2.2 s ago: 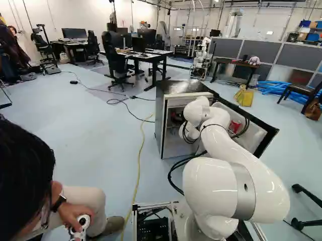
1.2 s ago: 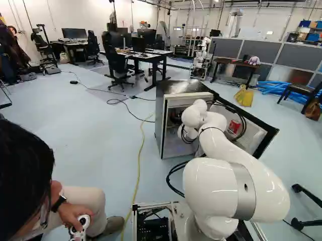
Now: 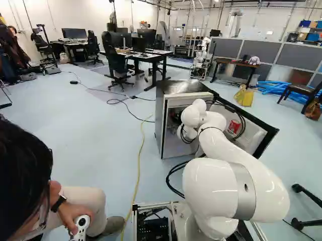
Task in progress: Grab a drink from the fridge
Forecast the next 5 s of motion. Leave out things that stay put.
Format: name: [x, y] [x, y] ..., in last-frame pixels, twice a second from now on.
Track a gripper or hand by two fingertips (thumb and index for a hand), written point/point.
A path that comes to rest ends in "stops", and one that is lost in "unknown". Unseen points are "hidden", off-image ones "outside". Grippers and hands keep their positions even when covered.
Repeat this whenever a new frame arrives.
robot's right gripper: [170, 114]/[174, 113] [170, 115]/[174, 115] [171, 118]/[175, 117] [172, 121]/[176, 120] [174, 123]/[175, 123] [175, 124]/[176, 124] [170, 124]/[181, 124] [170, 125]/[182, 124] [169, 122]/[181, 121] [168, 119]/[180, 118] [169, 118]/[180, 117]

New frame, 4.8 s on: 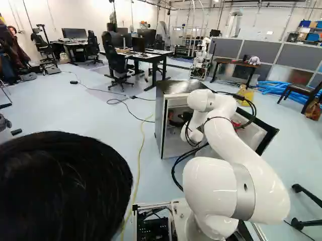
robot's right gripper: [169, 118]/[180, 117] [169, 118]/[180, 116] [168, 116]/[179, 114] [166, 115]/[178, 113] [167, 115]/[177, 112] [167, 115]/[175, 112] stops

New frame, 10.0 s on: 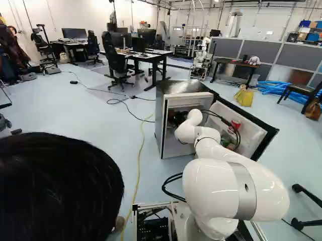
red soda can: [171, 115] [171, 115] [171, 115] [171, 116] [172, 117] [173, 118] [174, 119] [176, 120] [177, 122] [180, 122] [184, 122]
human hand (with wristwatch) on the right: outside outside outside outside outside outside outside outside [75, 228]/[94, 218] [64, 224]/[85, 215] [52, 217]/[74, 210]
human hand on the left: outside outside outside outside outside outside outside outside [81, 235]/[93, 239] [70, 231]/[83, 236] [57, 224]/[70, 230]
robot's right gripper: [166, 114]/[174, 111] [167, 113]/[172, 111] [167, 113]/[171, 112] [168, 114]/[172, 113] [168, 115]/[172, 114] [169, 116]/[173, 115] [170, 118]/[174, 117] [171, 121]/[175, 120] [172, 123]/[177, 122] [175, 123]/[180, 123] [179, 123]/[184, 123]

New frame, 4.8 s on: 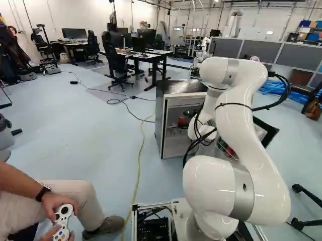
red soda can: [182, 122] [186, 123] [187, 119] [189, 116] [190, 112] [192, 108] [193, 104] [194, 99] [193, 94] [192, 88] [190, 87]
human hand (with wristwatch) on the right: [54, 220]/[76, 212] [50, 213]/[70, 207] [50, 214]/[70, 207] [50, 214]/[71, 207] [51, 213]/[71, 207] [52, 212]/[71, 207] [53, 211]/[71, 207] stops
human hand on the left: [59, 227]/[72, 232] [53, 220]/[67, 226] stops
robot's right gripper: [177, 123]/[182, 123] [181, 123]/[186, 124] [182, 121]/[188, 121] [183, 117]/[189, 118] [184, 114]/[190, 114] [186, 110]/[192, 110] [188, 105]/[194, 105] [188, 100]/[195, 101] [187, 95]/[193, 95] [185, 90]/[192, 90] [184, 88]/[190, 88]

